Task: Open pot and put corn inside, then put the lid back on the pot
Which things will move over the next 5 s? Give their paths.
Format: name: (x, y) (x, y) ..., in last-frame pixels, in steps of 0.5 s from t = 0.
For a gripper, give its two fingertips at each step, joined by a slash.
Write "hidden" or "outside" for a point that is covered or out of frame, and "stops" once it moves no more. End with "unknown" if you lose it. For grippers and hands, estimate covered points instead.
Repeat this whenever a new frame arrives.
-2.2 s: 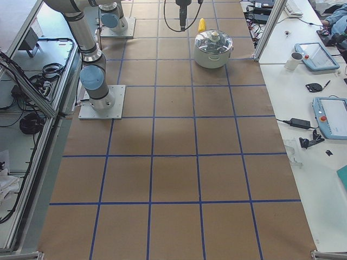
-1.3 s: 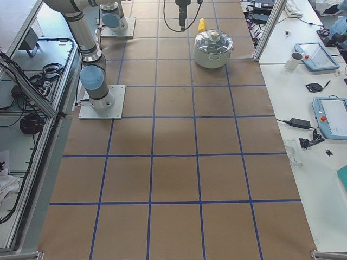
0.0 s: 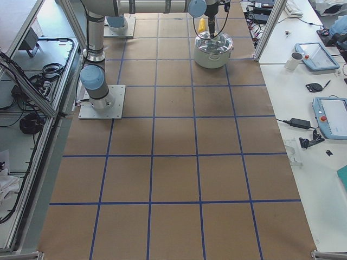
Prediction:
glass pot lid: (214, 41) (214, 41) (214, 41) (214, 41) (214, 41) (214, 41) (214, 40) (215, 39) (213, 37) (203, 35) (193, 34)
yellow corn cob: (202, 25) (202, 25) (202, 25) (202, 25) hidden hidden hidden hidden hidden (210, 6) (211, 13)
robot's left gripper: (203, 8)/(194, 12) (205, 18)/(196, 20) (206, 23)/(196, 25) (208, 24)/(198, 25) (207, 26)/(197, 27) (207, 27)/(197, 28) (205, 26)/(199, 27) (206, 18)/(201, 19) (206, 5)/(202, 6) (207, 2)/(204, 3) (213, 8)/(209, 10)
robot's right gripper: (211, 28)/(212, 38) (214, 31)/(214, 40) (216, 32)/(216, 41) (216, 34)/(217, 40) (216, 35)/(217, 40) (216, 35)/(217, 41) (216, 36)/(217, 42) (216, 36)/(217, 41) (217, 29)/(218, 34) (209, 25)/(210, 30) (191, 27)/(192, 33)

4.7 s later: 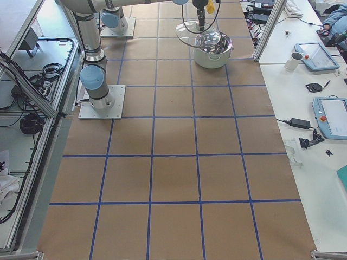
glass pot lid: (198, 34) (189, 35) (183, 35) (183, 35) (184, 34) (184, 34) (185, 34) (185, 34) (199, 34) (206, 34) (212, 35)
yellow corn cob: (210, 6) (212, 18) (213, 29) (213, 37) (214, 44) (213, 49) (211, 48) stops
robot's left gripper: (210, 4)/(206, 6) (214, 12)/(210, 14) (214, 31)/(210, 33) (212, 40)/(208, 42) (213, 40)/(207, 42) (216, 30)/(205, 36) (209, 18)/(198, 24) (202, 1)/(196, 6) outside outside outside
robot's right gripper: (202, 26)/(203, 31) (187, 27)/(188, 33) (186, 27)/(187, 33) (187, 27)/(188, 32) (187, 26)/(189, 32) (187, 26)/(189, 32) (187, 26)/(189, 32) (188, 26)/(189, 31) (199, 27)/(200, 32) (217, 26)/(218, 32) (216, 28)/(216, 34)

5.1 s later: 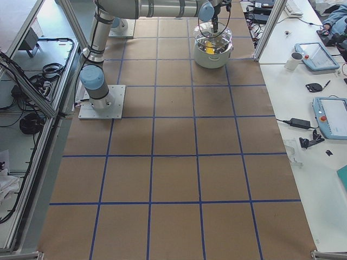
glass pot lid: (213, 35) (213, 37) (212, 39) (212, 40) stops
robot's right gripper: (215, 28)/(216, 34) (214, 31)/(215, 37) (213, 34)/(215, 39) (214, 35)/(215, 40) stops

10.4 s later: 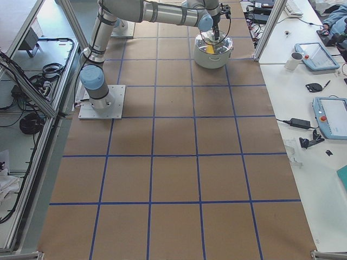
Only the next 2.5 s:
robot's right gripper: (216, 36)/(217, 41) (216, 37)/(217, 42) (214, 33)/(217, 42) (211, 28)/(214, 37) (202, 29)/(202, 40) (188, 28)/(187, 38)

